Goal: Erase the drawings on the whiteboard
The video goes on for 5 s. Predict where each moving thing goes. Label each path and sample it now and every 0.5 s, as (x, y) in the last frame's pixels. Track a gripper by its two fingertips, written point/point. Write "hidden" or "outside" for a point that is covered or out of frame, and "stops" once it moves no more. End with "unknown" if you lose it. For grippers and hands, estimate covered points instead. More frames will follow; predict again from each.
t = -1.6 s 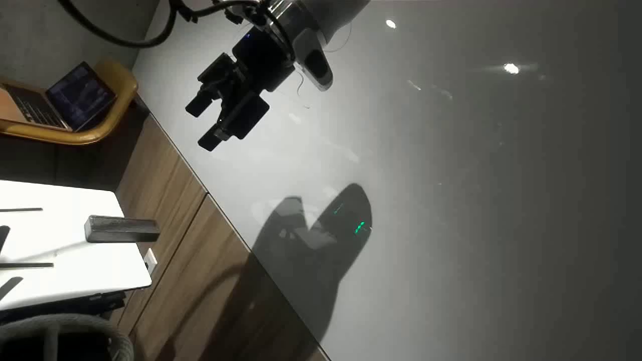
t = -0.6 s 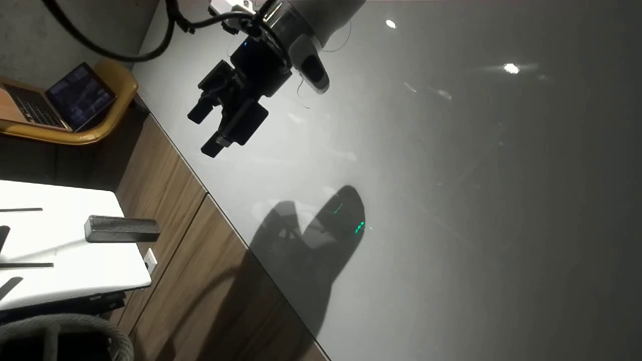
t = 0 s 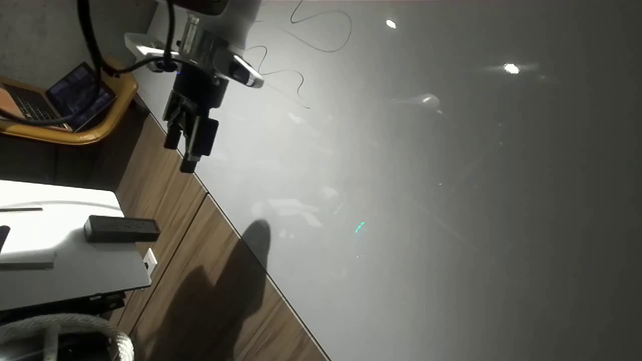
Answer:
black whiteboard eraser: (121, 229) (121, 229) (121, 229) (121, 229) (121, 229) (121, 229) (121, 229) (121, 229) (125, 223) (144, 185) (180, 94)
gripper: (187, 172)/(171, 151) (147, 192)/(135, 170) (121, 216)/(113, 190) (115, 226)/(103, 201) (122, 230)/(110, 205) (130, 237)/(118, 212) (128, 240)/(117, 215) (120, 240)/(109, 217) (116, 238)/(109, 223) (141, 194)/(131, 183) (180, 98)/(167, 92)

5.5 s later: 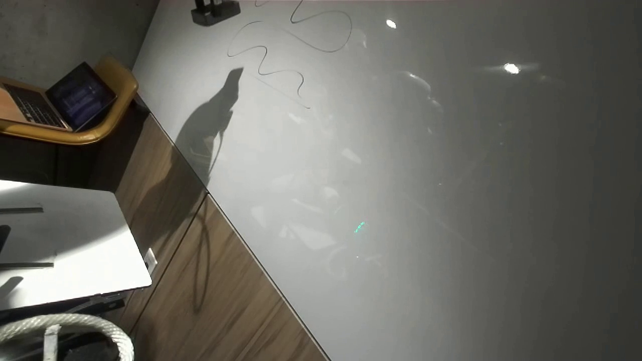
black whiteboard eraser: (216, 12) hidden hidden hidden hidden (285, 4) (332, 13) (359, 19) (373, 22) (371, 25) (359, 27)
gripper: (218, 16)/(204, 13) outside outside outside outside outside/(275, 2) (338, 4)/(325, 12) (387, 41)/(371, 45) (405, 47)/(386, 44) (346, 27)/(331, 23) (358, 45)/(343, 41)

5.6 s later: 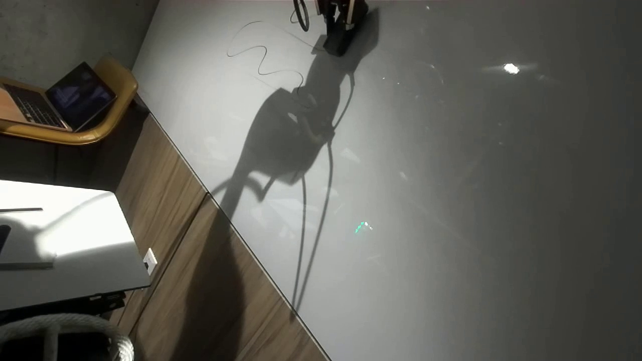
black whiteboard eraser: (344, 30) (294, 21) (276, 2) (310, 2) (332, 36) (320, 88) (300, 93) (272, 72) (241, 47) (220, 35) (231, 35)
gripper: (344, 41)/(330, 37) (297, 32)/(284, 27) (278, 5)/(265, 3) outside (336, 46)/(322, 45) (319, 112)/(306, 108) (307, 109)/(295, 105) (273, 86)/(261, 83) (244, 57)/(233, 53) (218, 48)/(207, 44) (233, 48)/(221, 46)

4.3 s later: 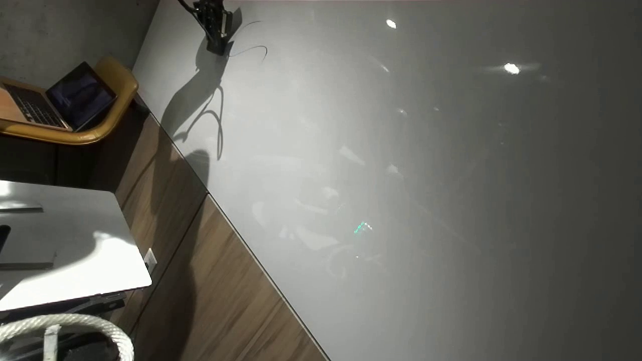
black whiteboard eraser: (220, 34) (221, 37) (249, 32) (266, 48) (283, 63) (251, 53) (253, 29) (256, 12) (243, 29) (233, 41) (219, 53)
gripper: (223, 45)/(212, 41) (225, 49)/(213, 47) (252, 42)/(241, 41) (287, 55)/(275, 55) (293, 75)/(281, 75) (254, 64)/(242, 62) (260, 35)/(248, 36) (262, 17)/(249, 19) (248, 40)/(235, 41) (242, 48)/(229, 48) (226, 62)/(213, 62)

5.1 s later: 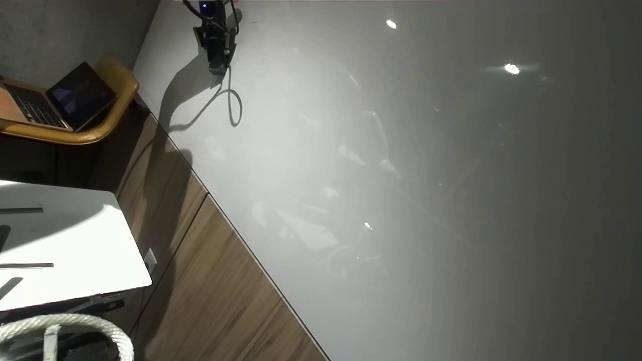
black whiteboard eraser: (218, 54) (231, 47) (260, 29) (285, 24) (284, 26) (264, 30) (245, 37) (235, 50) (225, 62) (197, 86) (136, 140)
gripper: (225, 63)/(213, 63) (236, 56)/(223, 56) (267, 36)/(254, 38) (294, 33)/(280, 34) (289, 34)/(275, 34) (266, 33)/(252, 34) (245, 36)/(230, 36) (239, 45)/(225, 45) (228, 61)/(214, 61) (191, 88)/(181, 85) (132, 142)/(126, 133)

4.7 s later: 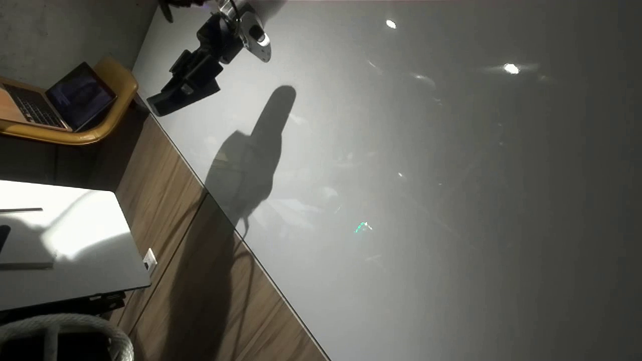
black whiteboard eraser: (184, 96) (112, 161) (129, 165) (151, 165) (137, 190) (117, 200) (100, 210) (104, 217) (106, 221) stops
gripper: (175, 102)/(167, 97) (99, 170)/(95, 157) (108, 216)/(95, 200) (155, 178)/(138, 166) (138, 204)/(123, 189) (98, 212)/(86, 196) (95, 225)/(84, 208) (101, 230)/(90, 213) (103, 232)/(93, 216) (96, 233)/(88, 216) (101, 234)/(92, 215)

